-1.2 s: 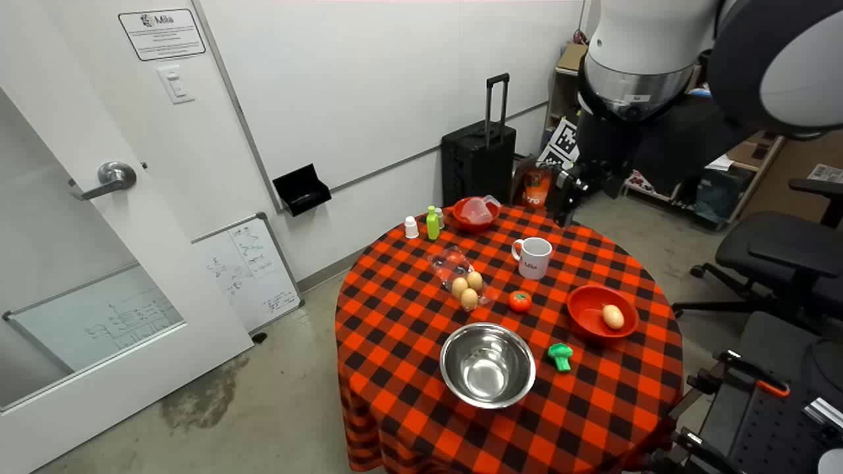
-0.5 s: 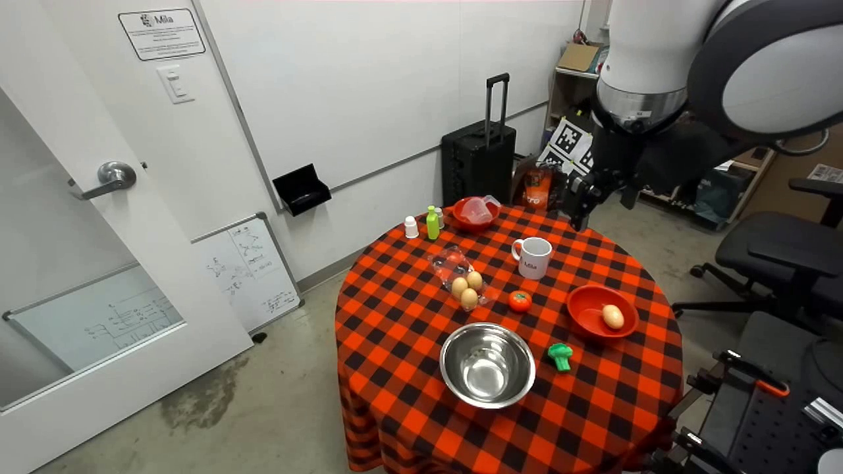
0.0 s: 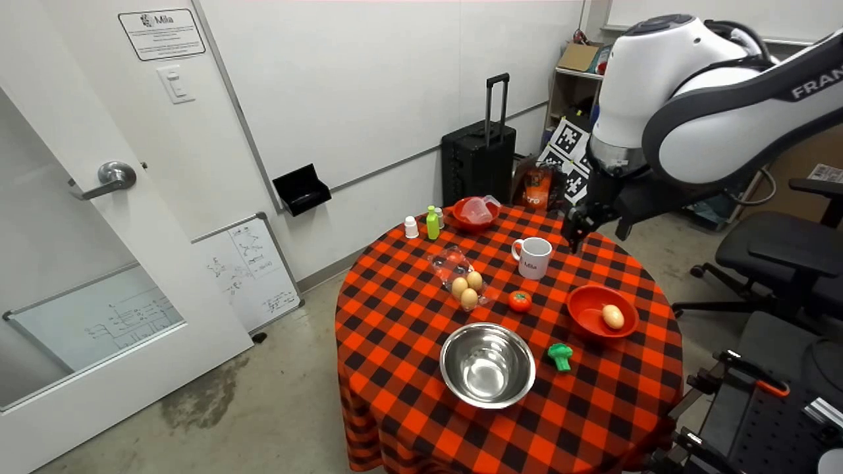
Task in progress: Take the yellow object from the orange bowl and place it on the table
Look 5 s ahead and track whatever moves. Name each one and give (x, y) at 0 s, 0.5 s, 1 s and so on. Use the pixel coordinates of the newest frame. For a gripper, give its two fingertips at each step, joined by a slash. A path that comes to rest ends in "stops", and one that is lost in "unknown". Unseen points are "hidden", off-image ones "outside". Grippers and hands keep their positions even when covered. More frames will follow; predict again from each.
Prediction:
gripper: (617, 236)/(575, 251) (618, 264)/(577, 271) (623, 289)/(582, 290) (629, 299)/(591, 303) (633, 303)/(597, 309) (634, 300)/(600, 309) (632, 305)/(599, 315) (629, 307)/(597, 317) (627, 311)/(594, 320) (626, 317)/(594, 325) (617, 320)/(599, 325)

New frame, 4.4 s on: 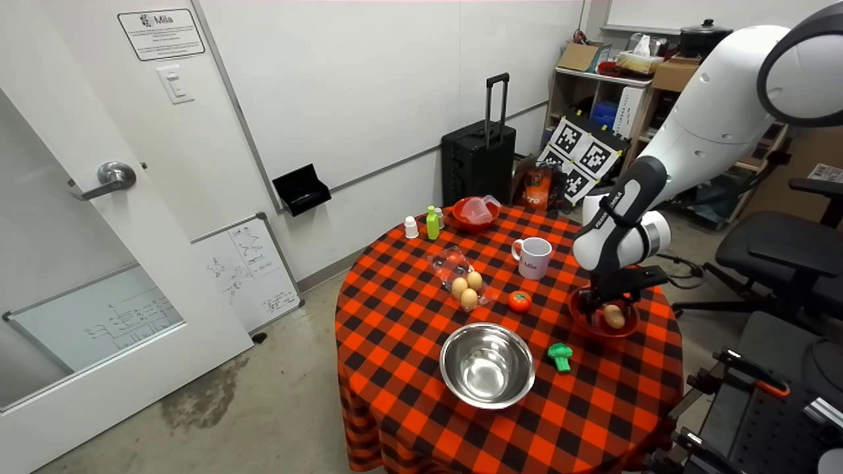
yellowish egg: (613, 316) (609, 317) (605, 313) (599, 302) (581, 283) (562, 294) (549, 309) (542, 316) stops
gripper: (626, 316)/(594, 324) (619, 320)/(598, 325) (615, 319)/(599, 323) (608, 304)/(591, 308) (588, 285)/(570, 289) (568, 291)/(551, 296) (556, 309)/(540, 315) (550, 316)/(533, 321) (546, 323)/(530, 327) (550, 323)/(524, 329) (551, 316)/(518, 323)

